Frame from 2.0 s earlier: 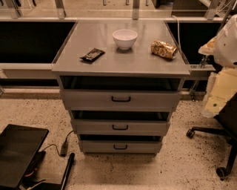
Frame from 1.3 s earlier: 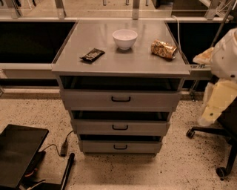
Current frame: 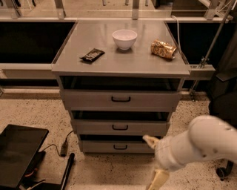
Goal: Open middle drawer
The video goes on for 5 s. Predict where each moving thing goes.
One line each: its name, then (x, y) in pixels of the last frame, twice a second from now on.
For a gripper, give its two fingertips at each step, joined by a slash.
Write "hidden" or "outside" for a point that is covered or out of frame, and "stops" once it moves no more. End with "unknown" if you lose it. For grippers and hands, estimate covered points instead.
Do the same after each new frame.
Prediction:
robot gripper: (144, 137)/(147, 189) (138, 151)/(142, 189) (136, 154)/(140, 189) (141, 143)/(143, 188) (144, 127)/(144, 171) (143, 120)/(138, 159) (140, 121)/(134, 156) (142, 121)/(135, 156) (146, 119)/(137, 154) (148, 118)/(138, 152) (150, 118)/(138, 150)

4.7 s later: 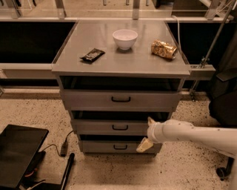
robot gripper: (149, 118)/(138, 151) (151, 118)/(137, 150) (150, 118)/(136, 148) (148, 116)/(133, 145) (146, 112)/(130, 141) (143, 114)/(129, 142) (142, 115)/(131, 138) (140, 117)/(132, 133) (140, 118)/(133, 131) (139, 118)/(134, 128) (139, 119)/(134, 128)

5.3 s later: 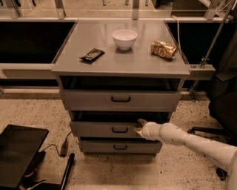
gray drawer with black handle: (120, 125) (120, 126) (120, 128) (120, 130) (120, 130) (120, 131) (119, 134) (120, 134) (120, 135) (120, 137) (120, 138)
robot gripper: (139, 120)/(134, 128) (138, 122)/(134, 131) (138, 125)/(134, 134) (138, 129)/(134, 137) (138, 130)/(134, 137) (138, 132)/(134, 140) (137, 137)/(135, 145) (138, 137)/(135, 145) (138, 140)/(135, 148) (138, 142)/(136, 150) (139, 144)/(136, 152)

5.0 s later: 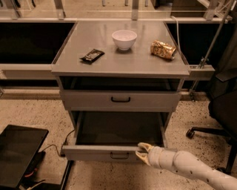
gray drawer with black handle: (120, 138) (120, 139) (120, 139) (119, 140) (120, 141) (120, 141) (120, 141) (120, 142) stops
robot gripper: (139, 144)/(136, 152) (138, 146)/(136, 154) (139, 147)/(136, 155) (138, 149)/(136, 157) (140, 151)/(136, 160) (138, 152)/(135, 160) (138, 152)/(135, 160) (138, 153)/(135, 161) (138, 154)/(135, 162) (139, 155)/(135, 164) (139, 157)/(135, 165)

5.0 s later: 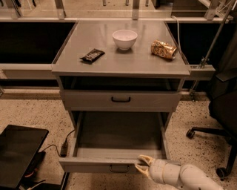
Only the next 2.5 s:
robot gripper: (139, 157)/(135, 165) (139, 157)/(135, 166) (139, 158)/(136, 166) (140, 156)/(135, 169) (143, 153)/(132, 179) (146, 150)/(131, 185)

